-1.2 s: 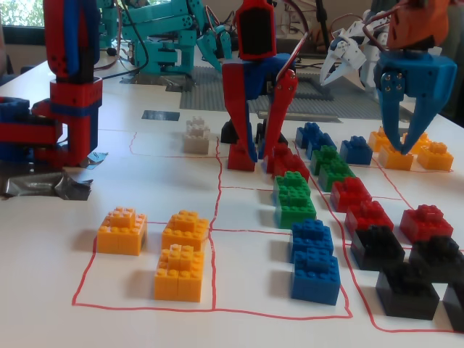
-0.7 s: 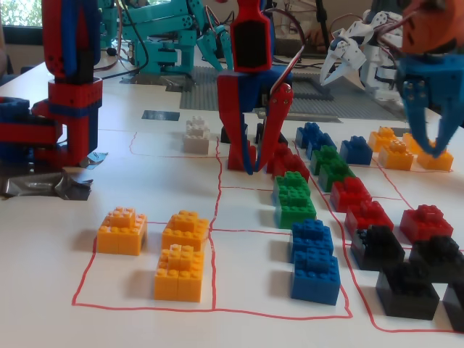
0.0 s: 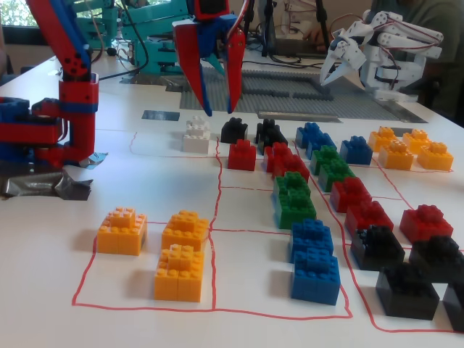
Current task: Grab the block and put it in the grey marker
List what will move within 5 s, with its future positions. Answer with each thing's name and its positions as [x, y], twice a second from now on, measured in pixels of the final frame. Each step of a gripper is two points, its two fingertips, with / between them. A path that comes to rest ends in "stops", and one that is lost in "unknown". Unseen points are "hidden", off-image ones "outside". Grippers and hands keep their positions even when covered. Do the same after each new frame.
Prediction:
white block: [196, 140] [196, 140] [196, 140] [196, 140] [196, 140] [195, 140] [209, 114] [205, 77] [163, 67] [158, 89] [156, 105]
white block: hidden hidden hidden hidden hidden hidden hidden hidden hidden [428, 125] [405, 106]
left gripper: [210, 116]/[231, 113] [180, 125]/[233, 123] [172, 131]/[225, 133] [172, 138]/[222, 141] [175, 144]/[219, 147] [179, 146]/[212, 149] [192, 120]/[225, 120] [193, 86]/[217, 76] [159, 76]/[168, 67] [155, 97]/[162, 90] [155, 114]/[161, 107]
right gripper: outside outside outside outside outside outside outside outside outside [407, 140]/[441, 126] [385, 118]/[418, 108]

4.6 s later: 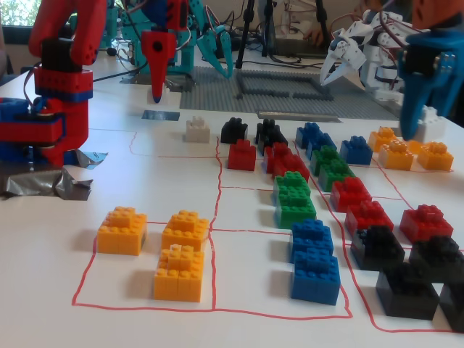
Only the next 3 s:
white block: [159, 94] [155, 107] stops
white block: [428, 125] [399, 102] [400, 100] [402, 114] [403, 123] stops
left gripper: [157, 103]/[163, 96] [154, 117]/[161, 109] [149, 109]/[159, 100] [177, 59]/[184, 54] [221, 35]/[227, 33] [255, 72]/[262, 70] [261, 104]/[269, 100]
right gripper: [407, 140]/[441, 126] [380, 113]/[413, 104] [384, 109]/[415, 103] [386, 122]/[416, 116] [385, 128]/[418, 126] [392, 123]/[426, 124] [401, 119]/[433, 120]

